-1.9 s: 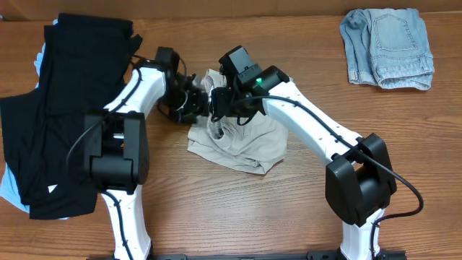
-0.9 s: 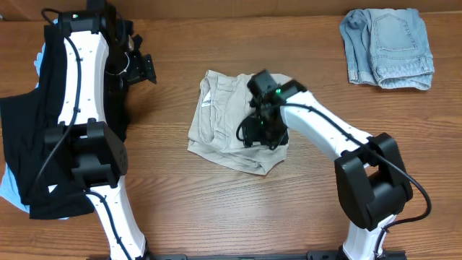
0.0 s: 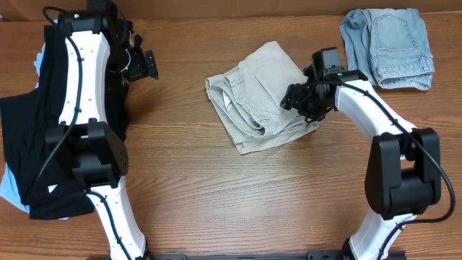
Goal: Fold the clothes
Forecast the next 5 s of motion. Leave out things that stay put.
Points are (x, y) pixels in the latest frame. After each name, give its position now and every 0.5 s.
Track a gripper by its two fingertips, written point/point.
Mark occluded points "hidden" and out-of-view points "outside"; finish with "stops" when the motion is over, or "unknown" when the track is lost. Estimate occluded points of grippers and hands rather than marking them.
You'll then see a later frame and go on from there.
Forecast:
beige shorts: (263, 100) (263, 100) (270, 93) (277, 86) (279, 84) (279, 84) (278, 81) (277, 75) (290, 63) (325, 39) (357, 15)
robot's left gripper: (127, 88)/(157, 76) (128, 88)/(159, 76) (128, 88)/(159, 77) (129, 88)/(160, 77) (138, 88)/(169, 78) (139, 87)/(171, 78) (139, 88)/(171, 78) (139, 87)/(171, 78) (139, 87)/(171, 78) (139, 86)/(171, 76) (139, 83)/(170, 74)
robot's right gripper: (280, 105)/(299, 112) (246, 120)/(270, 124) (256, 140)/(282, 142) (298, 118)/(325, 125) (297, 105)/(322, 119) (291, 102)/(318, 118) (288, 111)/(313, 127) (289, 110)/(289, 111) (295, 100)/(296, 101) (335, 38)/(337, 38) outside

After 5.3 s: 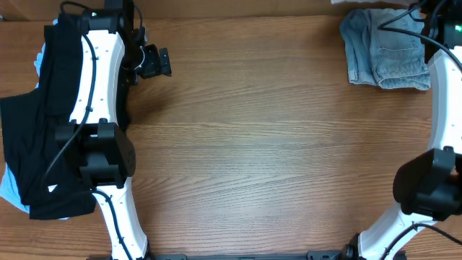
beige shorts: (372, 0) (375, 7) (383, 27) (385, 38) (390, 52) stops
robot's left gripper: (139, 83)/(170, 73) (147, 79)/(178, 71) (153, 73)/(185, 66) (153, 71)/(185, 64) stops
robot's right gripper: outside outside (395, 33)/(400, 35) (370, 46)/(383, 56) (391, 8)/(411, 11) (390, 17)/(423, 22) (384, 31)/(415, 37) outside outside outside (444, 60)/outside

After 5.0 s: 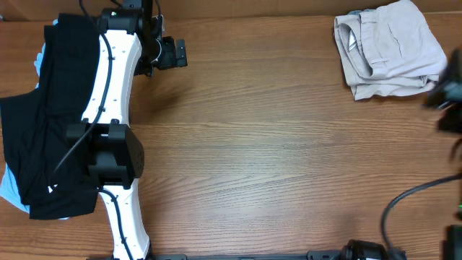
robot's left gripper: (153, 69)/(185, 62) (153, 69)/(185, 62) (153, 69)/(185, 62) (153, 69)/(185, 62) (153, 69)/(185, 62) (154, 58)/(189, 52) (112, 48)/(149, 39) (122, 109)/(159, 105) (126, 144)/(162, 142) (127, 149)/(163, 148) (125, 150)/(161, 150)
robot's right gripper: (444, 60)/outside (363, 126)/(407, 129) (343, 143)/(380, 145) (339, 145)/(376, 146) stops

